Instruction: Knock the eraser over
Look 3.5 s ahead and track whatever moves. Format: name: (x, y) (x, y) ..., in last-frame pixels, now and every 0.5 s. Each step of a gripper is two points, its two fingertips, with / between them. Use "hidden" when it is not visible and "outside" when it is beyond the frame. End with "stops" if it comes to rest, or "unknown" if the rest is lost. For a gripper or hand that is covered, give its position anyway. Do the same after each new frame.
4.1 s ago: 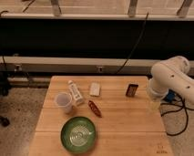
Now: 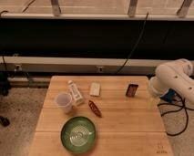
robot's right gripper: (148, 108)/(143, 86) (148, 107)/(143, 86) (148, 106)/(143, 85) (147, 106)/(143, 85) (144, 111)/(139, 91) (142, 111)/(137, 92) (141, 112)/(135, 93) (140, 108)/(134, 90)

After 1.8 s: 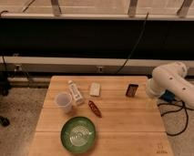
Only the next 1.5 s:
robot's right gripper: (146, 109)/(141, 88) (143, 111)/(138, 92) (141, 112)/(135, 93) (140, 110)/(134, 92)

